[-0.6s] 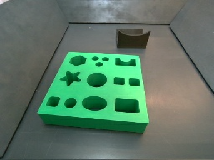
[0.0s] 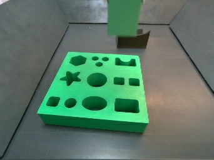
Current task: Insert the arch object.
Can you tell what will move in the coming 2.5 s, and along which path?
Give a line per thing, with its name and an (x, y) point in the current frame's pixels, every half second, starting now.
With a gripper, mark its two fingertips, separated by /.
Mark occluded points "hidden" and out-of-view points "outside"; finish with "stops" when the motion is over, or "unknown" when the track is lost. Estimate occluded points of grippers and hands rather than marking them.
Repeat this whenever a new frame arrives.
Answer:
green arch block: (124, 11) (132, 31) (130, 44) (129, 46) (129, 45) (126, 47)
robot gripper: (109, 18)/(138, 19) (118, 39)/(145, 40) (117, 46)/(142, 48) (117, 47)/(141, 48) (116, 46)/(141, 47) (114, 48)/(139, 49)

